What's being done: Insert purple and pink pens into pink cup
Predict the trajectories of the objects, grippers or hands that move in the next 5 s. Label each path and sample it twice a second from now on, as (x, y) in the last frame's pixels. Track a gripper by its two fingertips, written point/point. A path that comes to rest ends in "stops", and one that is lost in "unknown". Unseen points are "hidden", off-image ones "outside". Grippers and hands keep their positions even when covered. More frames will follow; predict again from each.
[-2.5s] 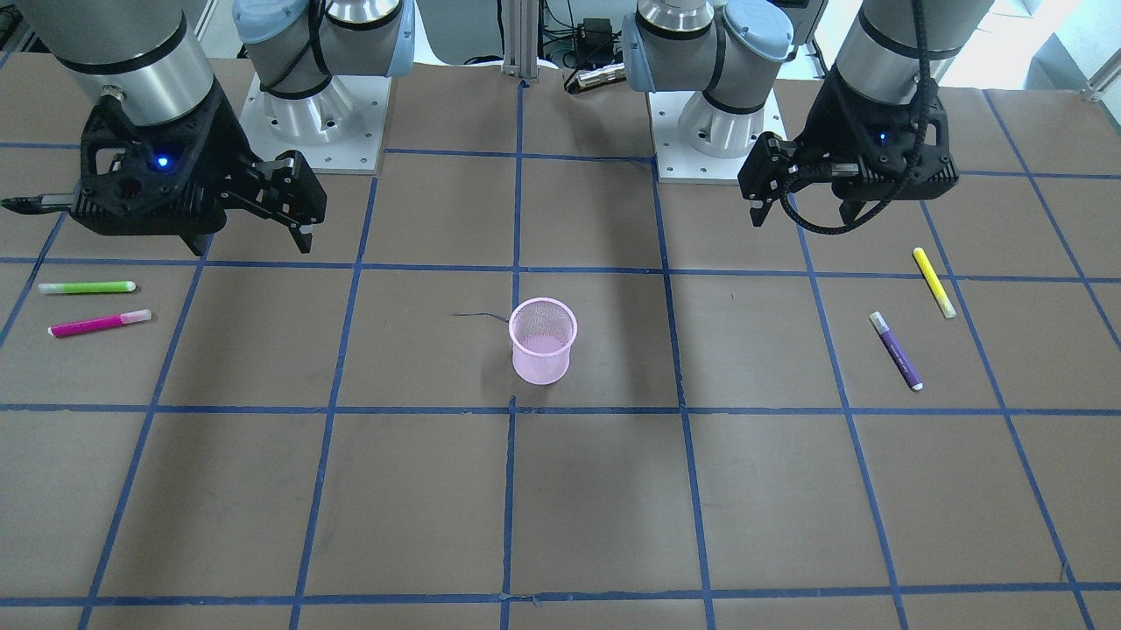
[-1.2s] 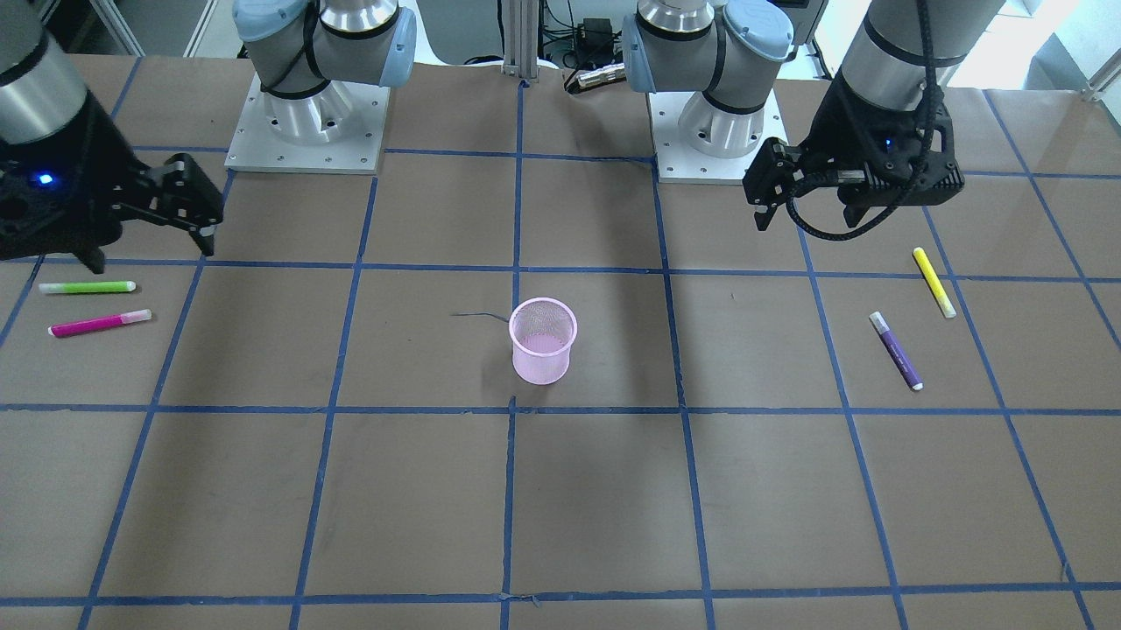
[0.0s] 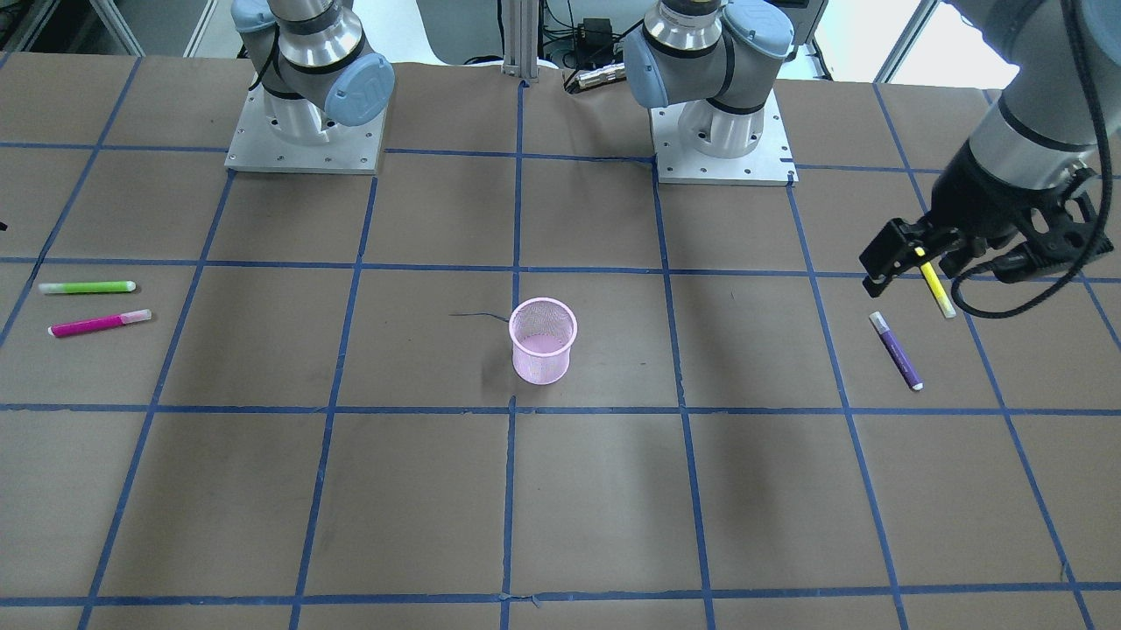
pink pen: (100, 324) (100, 324) (100, 324) (100, 324) (100, 324) (100, 324) (99, 326) (100, 328) (103, 329) (166, 325) (298, 316)
purple pen: (897, 350) (897, 350) (897, 350) (897, 350) (897, 350) (897, 350) (894, 350) (904, 349) (936, 347) (952, 346) (950, 346)
robot's left gripper: (940, 274)/(870, 291) (998, 300)/(942, 322) (971, 337)/(920, 354) (952, 358)/(905, 376) (939, 370)/(894, 386) (927, 376)/(893, 388) (913, 382)/(903, 386) (926, 383)/(917, 386) (979, 382)/(969, 385) stops
robot's right gripper: outside (3, 232)/outside (34, 263)/(29, 318) (62, 287)/(58, 339) (70, 305)/(65, 354) (74, 315)/(72, 347) (71, 325)/(71, 342) (55, 334)/(54, 344) (29, 336)/(24, 347) (115, 309)/(109, 322) (274, 277)/(269, 291)

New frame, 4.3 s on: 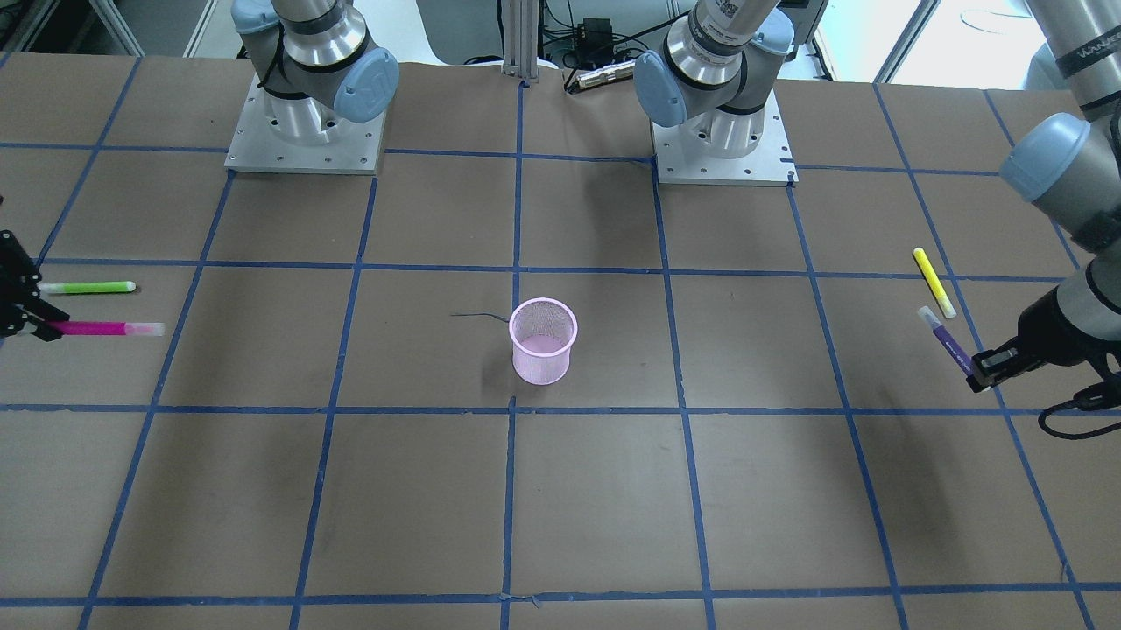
pink pen: (105, 329) (236, 320) (367, 311) (472, 308) (499, 320) (525, 333) (534, 337) stops
purple pen: (953, 347) (951, 346) (949, 345) (948, 345) (948, 347) (949, 350) (941, 365) (847, 365) (712, 356) (599, 346) (580, 336)
robot's left gripper: (981, 383)/(970, 386) (974, 383)/(963, 386) (977, 381)/(965, 384) (978, 382)/(966, 385) (976, 382)/(965, 385) (977, 385)/(965, 388) (981, 394)/(968, 396) (890, 418)/(876, 421) (729, 408)/(715, 411) (624, 373)/(610, 377) (594, 357)/(581, 361)
robot's right gripper: (60, 324)/(55, 336) (197, 290)/(192, 303) (356, 276)/(351, 289) (447, 289)/(445, 301) (485, 294)/(484, 305) (491, 302)/(490, 315) (476, 284)/(467, 335) (392, 239)/(354, 302) (347, 203)/(277, 255) (359, 210)/(268, 239) (380, 218)/(287, 230)

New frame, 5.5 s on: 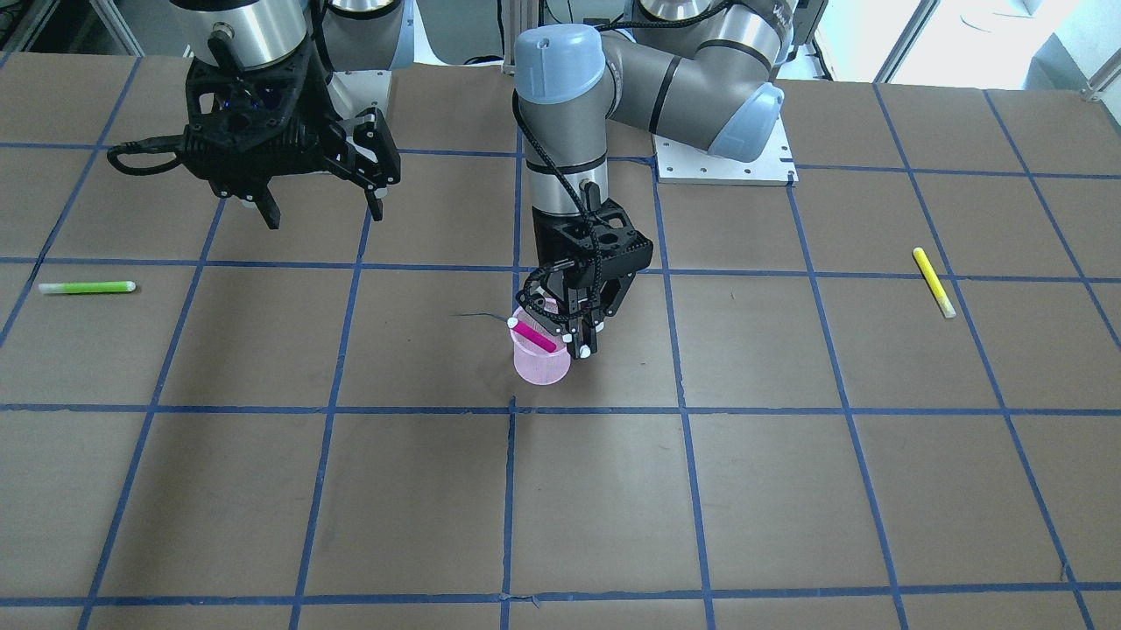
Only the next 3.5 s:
robot's left gripper: (587, 350)/(575, 354) (585, 344)/(574, 348) (583, 350)/(571, 354) (586, 350)/(563, 359) (611, 343)/(543, 365) (703, 324)/(627, 347) (800, 286)/(719, 298) (817, 247)/(737, 251)
robot's right gripper: (375, 214)/(282, 221) (373, 209)/(279, 211) (370, 211)/(276, 212) (340, 218)/(246, 216) stops

